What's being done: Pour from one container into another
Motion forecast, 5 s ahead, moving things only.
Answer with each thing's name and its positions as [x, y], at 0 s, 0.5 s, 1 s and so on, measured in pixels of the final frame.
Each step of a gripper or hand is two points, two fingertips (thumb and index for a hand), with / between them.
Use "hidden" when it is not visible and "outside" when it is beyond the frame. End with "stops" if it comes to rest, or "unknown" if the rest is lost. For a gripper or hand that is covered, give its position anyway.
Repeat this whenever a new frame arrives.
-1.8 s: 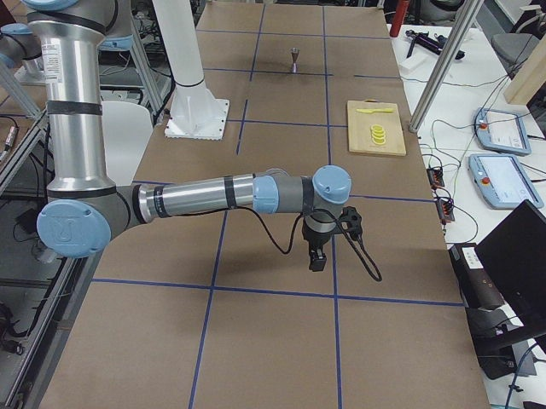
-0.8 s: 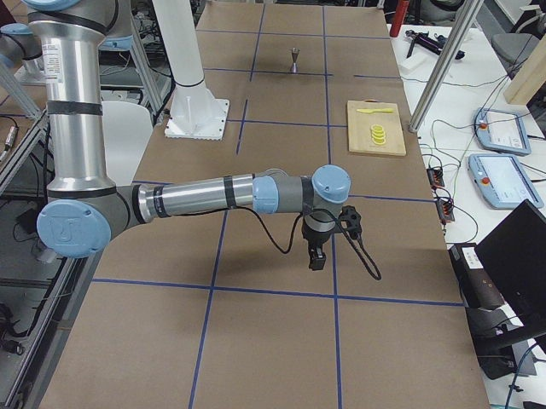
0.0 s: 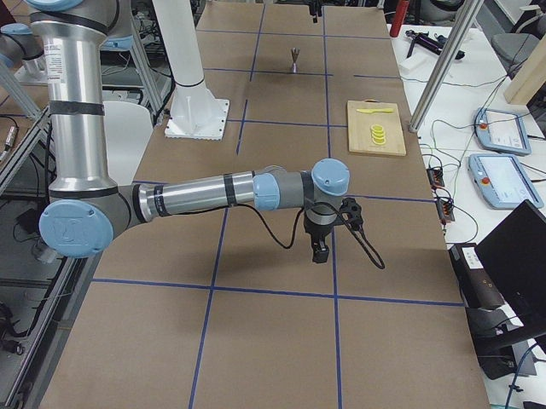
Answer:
robot's left gripper: [316, 19]/[312, 25] [315, 37]/[312, 43] [307, 39]/[304, 48] [293, 46]/[292, 53] [292, 47]/[292, 54] [293, 48]/[293, 56] [293, 50]/[293, 58] [293, 53]/[293, 62] [294, 55]/[294, 63] stops

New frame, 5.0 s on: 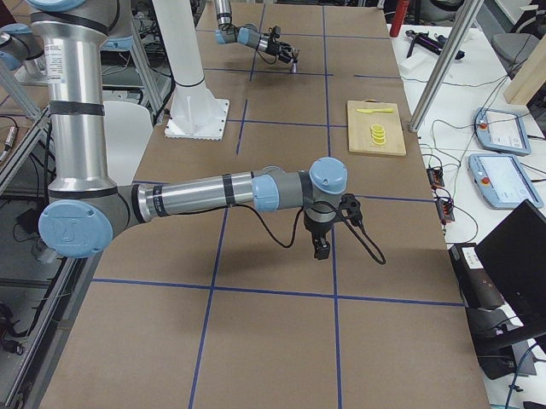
robot's right gripper: [309, 230]/[317, 256] [309, 230]/[317, 256] [309, 230]/[317, 256] [309, 230]/[318, 256] [309, 229]/[318, 256] [310, 230]/[318, 256] [309, 230]/[318, 257] [309, 231]/[318, 257] [310, 230]/[319, 256] [313, 224]/[323, 250] [310, 203]/[318, 227]

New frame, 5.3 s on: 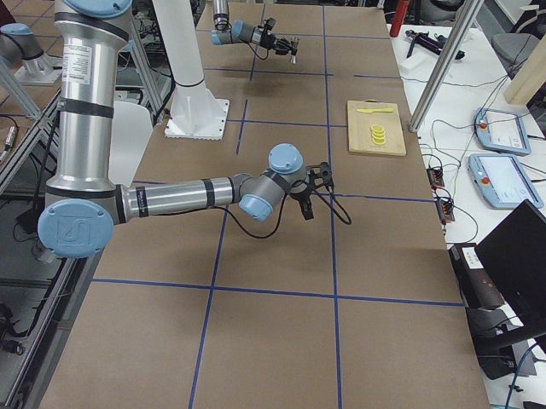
robot's right gripper: [305, 191]/[311, 215] [294, 168]/[297, 189] [282, 166]/[283, 185] [274, 171]/[275, 188] [273, 176]/[274, 192] [273, 180]/[274, 195] [273, 180]/[273, 196] [274, 181]/[275, 197] [278, 184]/[278, 200] stops

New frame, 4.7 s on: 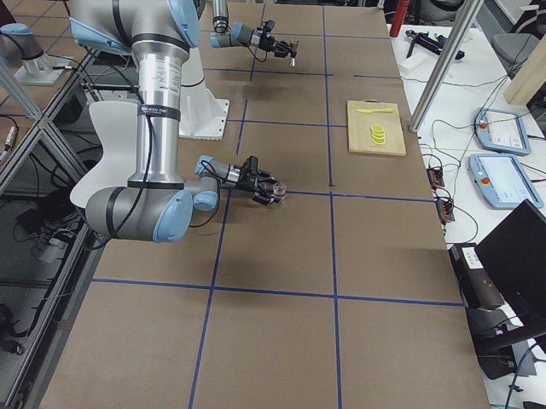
steel jigger: [293, 53] [293, 52] [293, 52] [293, 52] [293, 52] [293, 52] [293, 53] [292, 61] [294, 71] [297, 81] [296, 86]
small clear glass cup: [279, 191] [279, 191] [279, 191] [280, 191] [283, 183] [287, 173] [292, 154] [295, 129] [295, 108] [294, 96] [294, 90]
robot's left gripper: [294, 58]/[293, 60] [294, 58]/[293, 60] [294, 58]/[293, 60] [294, 58]/[293, 60] [294, 58]/[293, 60] [294, 58]/[293, 60] [294, 60]/[293, 62] [293, 66]/[292, 68] [293, 75]/[292, 77] [299, 88]/[297, 90] [299, 97]/[296, 99]
robot's right gripper: [280, 185]/[279, 201] [282, 185]/[282, 201] [283, 186]/[283, 201] [284, 187]/[284, 200] [286, 189]/[286, 199] [291, 177]/[291, 186] [297, 150]/[299, 159] [301, 127]/[302, 135] [301, 109]/[303, 117] [298, 97]/[300, 104] [293, 89]/[296, 96]

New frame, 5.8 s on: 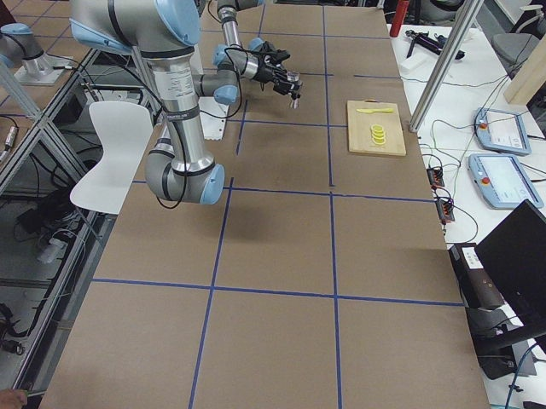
green-handled reacher tool: hidden hidden hidden hidden hidden [48, 307] [59, 312] [64, 311] [63, 305] [67, 299] [75, 293]
hand on the left: outside outside outside outside outside [34, 244]/[20, 248] [64, 251]/[51, 254] [82, 244]/[70, 245] [85, 226]/[74, 227] [87, 220]/[76, 222] [89, 221]/[78, 223]
hand on the right: [25, 402]/[27, 394] outside outside outside outside [50, 248]/[58, 256] [75, 247]/[81, 255] [90, 242]/[96, 249] [94, 234]/[100, 239] stops

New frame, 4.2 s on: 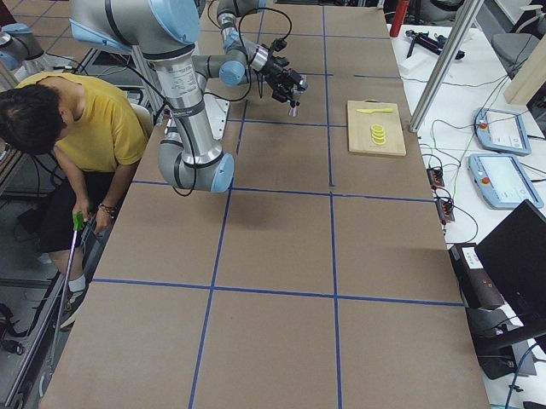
steel jigger: [294, 102] [294, 102] [294, 102] [293, 102] [293, 102] [293, 102] [293, 102] [294, 102] [295, 101] [297, 93] [301, 73]
green-handled reacher tool: [62, 302] [70, 297] [77, 291] [84, 286] [89, 283] [94, 281] [84, 293] [84, 291] [85, 287] [82, 289] [74, 298]
hand on the left: [86, 220]/[75, 222] [88, 221]/[77, 223] [90, 222]/[79, 224] [91, 222]/[81, 225] [93, 224]/[84, 227] [96, 225]/[86, 229] [92, 236]/[81, 239] [91, 233]/[81, 236] [91, 228]/[81, 231] [90, 228]/[80, 232] [88, 236]/[78, 240]
robot's left gripper: [296, 109]/[292, 110] [295, 109]/[292, 110] [295, 109]/[291, 111] [295, 109]/[291, 111] [295, 109]/[291, 110] [295, 109]/[291, 110] [295, 108]/[291, 110] [294, 108]/[291, 110] [294, 108]/[291, 110] [297, 105]/[294, 106] [302, 87]/[299, 88]
robot's right gripper: [302, 90]/[307, 89] [302, 90]/[307, 88] [303, 90]/[309, 87] [305, 90]/[310, 86] [306, 90]/[311, 85] [306, 90]/[312, 84] [307, 89]/[312, 83] [307, 89]/[312, 82] [306, 83]/[311, 79] [307, 79]/[311, 79] [310, 83]/[312, 88]

